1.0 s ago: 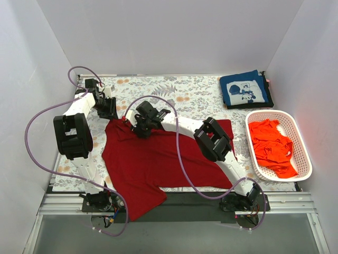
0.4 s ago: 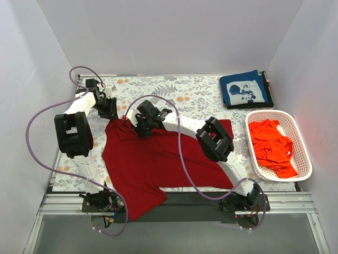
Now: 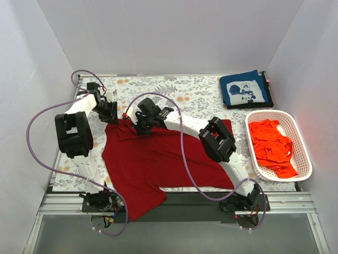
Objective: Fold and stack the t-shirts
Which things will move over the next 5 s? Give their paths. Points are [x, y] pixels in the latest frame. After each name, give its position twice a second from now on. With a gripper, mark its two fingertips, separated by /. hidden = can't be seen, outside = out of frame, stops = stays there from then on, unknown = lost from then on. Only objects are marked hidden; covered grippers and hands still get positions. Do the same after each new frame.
dark red t-shirt: [164, 159] [164, 159] [164, 159] [164, 159] [164, 159] [164, 159] [162, 149] [159, 142] [156, 137] stops
robot's left gripper: [114, 123]/[119, 123] [115, 125]/[116, 125] [117, 137]/[118, 137] [119, 153]/[120, 153] [118, 131]/[123, 132] [121, 125]/[124, 124] [116, 122]/[117, 122] [113, 106]/[118, 106] [109, 106]/[119, 108] [115, 136]/[122, 138] [115, 137]/[122, 139]
robot's right gripper: [138, 134]/[138, 134] [140, 136]/[140, 136] [143, 139]/[143, 139] [148, 148]/[148, 148] [167, 132]/[169, 127] [207, 125]/[208, 124] [208, 116]/[209, 115] [202, 108]/[206, 104] [204, 118]/[210, 108] [219, 162]/[221, 157] [223, 167]/[224, 162]

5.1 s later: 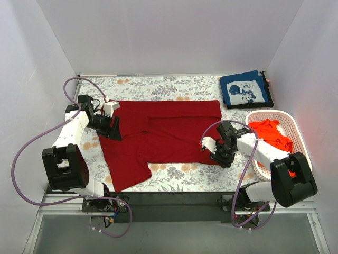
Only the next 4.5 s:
dark red t-shirt: [156, 137] [156, 137] [156, 137] [156, 137] [156, 137] [157, 135] [157, 132] [159, 125] [160, 122] [160, 122]
robot's left gripper: [115, 137]/[122, 139] [114, 155]/[119, 161] [113, 162]/[115, 169] [113, 166]/[114, 168] [113, 165]/[113, 166] [113, 158]/[113, 159] [113, 140]/[114, 141] [113, 128]/[114, 128] [113, 122]/[113, 122] [112, 119]/[113, 120]
robot's right gripper: [223, 167]/[224, 162] [224, 163]/[224, 163] [224, 163]/[224, 163] [224, 163]/[224, 163] [224, 160]/[224, 160] [226, 156]/[226, 156] [227, 145]/[227, 145] [225, 132]/[225, 132] [225, 122]/[225, 122] [224, 121]/[224, 121]

